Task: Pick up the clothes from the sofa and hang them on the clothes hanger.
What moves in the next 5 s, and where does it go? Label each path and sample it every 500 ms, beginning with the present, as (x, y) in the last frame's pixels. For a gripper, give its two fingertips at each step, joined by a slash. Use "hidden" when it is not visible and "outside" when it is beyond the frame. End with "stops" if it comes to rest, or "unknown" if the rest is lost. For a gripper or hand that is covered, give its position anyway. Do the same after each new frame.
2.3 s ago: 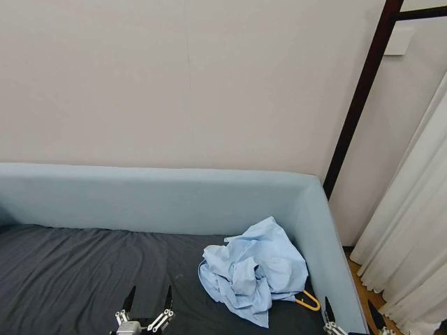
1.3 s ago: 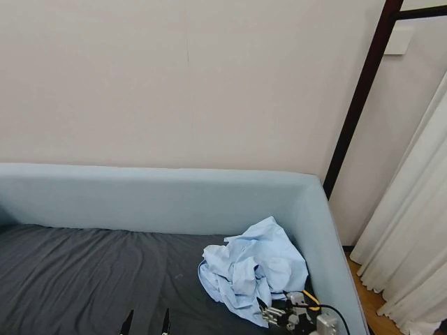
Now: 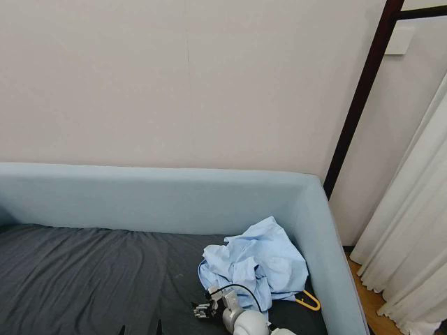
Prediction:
light blue shirt: (254, 269) (254, 269) (254, 268) (254, 266) (254, 264) (254, 265) (254, 265) (256, 267) (256, 267) (256, 262) (241, 241)
robot's left gripper: (125, 328)/(158, 322) (123, 327)/(156, 319) (123, 326)/(156, 319) (123, 316)/(154, 309) (145, 285)/(171, 283) (188, 290)/(211, 291) (204, 284)/(225, 283) (219, 285)/(231, 283) (227, 282)/(228, 282) (200, 269)/(200, 269) (163, 216)/(163, 216)
robot's right gripper: (213, 290)/(194, 302) (217, 295)/(209, 299) (215, 291)/(215, 291) (221, 237)/(221, 237) (235, 223)/(235, 223) (231, 219)/(230, 219) (238, 225)/(238, 225) (243, 226)/(243, 226) (243, 226)/(243, 226) (252, 223)/(252, 223) (256, 190)/(256, 190)

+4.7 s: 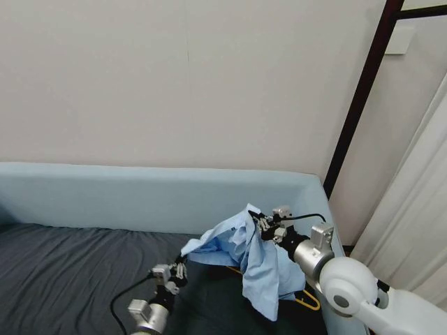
light blue shirt: (256, 260) (230, 229) (204, 213) (190, 244) (196, 234) (183, 265) (179, 288) (180, 292) (183, 295) (185, 295) (187, 296)
robot's left gripper: (187, 255)/(188, 255) (152, 184)/(152, 184) (132, 117)/(132, 117) (124, 163)/(124, 164) (127, 153)/(127, 153) (116, 198)/(116, 198) (126, 234)/(126, 234) (130, 240)/(130, 240) (144, 245)/(145, 245) (150, 245)/(150, 245) (155, 249)/(155, 249)
robot's right gripper: (251, 213)/(251, 213) (263, 171)/(263, 171) (285, 140)/(285, 140) (254, 169)/(254, 169) (246, 170)/(246, 170) (239, 202)/(239, 202) (222, 237)/(222, 237) (245, 246)/(237, 250) (288, 258)/(270, 266) (293, 268)/(278, 278) (298, 273)/(284, 282)

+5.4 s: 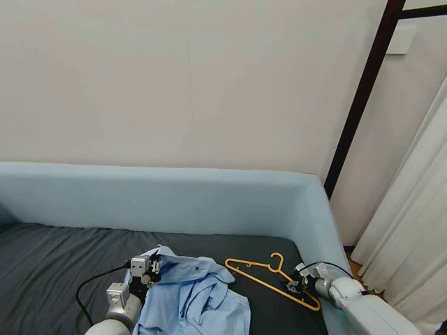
light blue shirt: (189, 296) (189, 296) (188, 296) (188, 296) (188, 295) (188, 295) (189, 295) (192, 293) (192, 289) (192, 283) (194, 282)
orange clothes hanger: (272, 279) (276, 276) (276, 275) (261, 277) (246, 279) (232, 280) (220, 278) (214, 272) (219, 262) (230, 246) (223, 249)
robot's left gripper: (159, 251)/(159, 251) (160, 251)/(160, 251) (162, 251)/(162, 251) (160, 248)/(160, 248) (154, 243)/(155, 243) (156, 247)/(156, 247) (156, 246)/(156, 246) (175, 249)/(175, 249) (177, 234)/(177, 234) (172, 225)/(172, 225) (186, 216)/(186, 216)
robot's right gripper: (292, 276)/(283, 281) (288, 279)/(287, 280) (298, 272)/(297, 272) (298, 264)/(297, 265) (282, 266)/(281, 267) (256, 283)/(255, 285) (240, 280)/(239, 281) (236, 272)/(234, 273) (240, 266)/(239, 267) (255, 248)/(254, 249) (244, 255)/(243, 255)

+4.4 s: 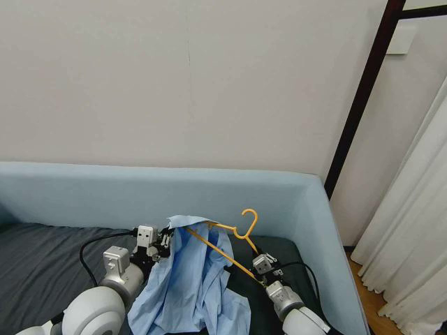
light blue shirt: (191, 283) (193, 282) (195, 281) (194, 282) (193, 281) (194, 273) (197, 271) (198, 272) stops
orange clothes hanger: (231, 246) (224, 249) (217, 252) (212, 259) (217, 254) (230, 239) (236, 234) (239, 232) (237, 232) (245, 232) (246, 231)
robot's left gripper: (173, 228)/(174, 228) (180, 217)/(180, 217) (209, 225)/(209, 225) (222, 240)/(222, 240) (224, 238)/(224, 238) (221, 248)/(224, 249) (216, 255)/(232, 269) (185, 206)/(205, 230) (175, 207)/(182, 232) (204, 190)/(204, 214) (215, 208)/(209, 232)
robot's right gripper: (255, 248)/(254, 248) (246, 255)/(245, 256) (240, 253)/(239, 254) (237, 256)/(236, 257) (237, 257)/(236, 258) (248, 241)/(247, 242) (271, 230)/(270, 231) (254, 233)/(253, 234) (257, 231)/(256, 232) (264, 231)/(263, 232) (266, 230)/(265, 231)

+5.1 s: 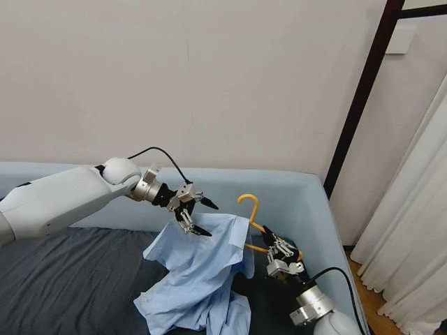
light blue shirt: (200, 273) (198, 273) (198, 275) (197, 277) (193, 280) (187, 284) (182, 288) (181, 289) (180, 290) stops
orange clothes hanger: (246, 231) (242, 231) (240, 231) (237, 232) (225, 235) (206, 239) (193, 241) (189, 244) (187, 246) (186, 248) (184, 249)
robot's left gripper: (216, 210)/(210, 234) (212, 221)/(207, 240) (211, 228)/(210, 233) (210, 235)/(210, 236) (202, 237)/(202, 238) (185, 240)/(185, 241) (166, 252)/(166, 253) (163, 260)/(163, 261) (160, 263)/(160, 263) stops
robot's right gripper: (265, 229)/(264, 230) (260, 228)/(259, 229) (259, 229)/(258, 230) (257, 229)/(256, 230) (267, 237)/(255, 248) (280, 274)/(257, 294) (253, 293)/(230, 315) (230, 296)/(207, 314) (208, 304)/(187, 316) (216, 304)/(198, 311) (214, 305)/(197, 310)

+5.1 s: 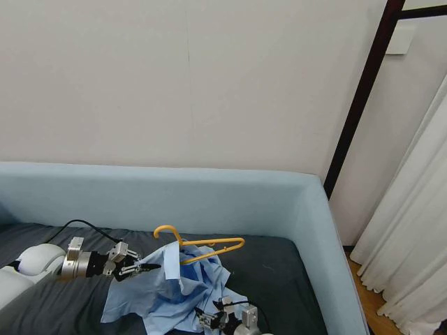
light blue shirt: (177, 291) (177, 291) (176, 291) (175, 292) (176, 292) (177, 292) (176, 290) (177, 288) (177, 285) (181, 282) (184, 281)
orange clothes hanger: (184, 249) (183, 249) (181, 249) (180, 251) (182, 253) (181, 251) (177, 248) (171, 256) (167, 259) stops
robot's left gripper: (158, 264)/(158, 265) (158, 265)/(158, 265) (156, 265)/(156, 265) (154, 267)/(154, 267) (156, 269)/(156, 269) (156, 267)/(156, 267) (154, 263)/(154, 264) (143, 264)/(143, 265) (138, 264)/(138, 265) (137, 263)/(137, 264) (139, 271)/(139, 271)
robot's right gripper: (214, 303)/(197, 309) (212, 302)/(198, 306) (213, 308)/(203, 310) (213, 302)/(204, 303) (207, 305)/(207, 305) (207, 302)/(206, 302) (230, 278)/(230, 278) (241, 257)/(241, 257) (242, 242)/(242, 242) (253, 225)/(253, 225) (262, 214)/(262, 214)

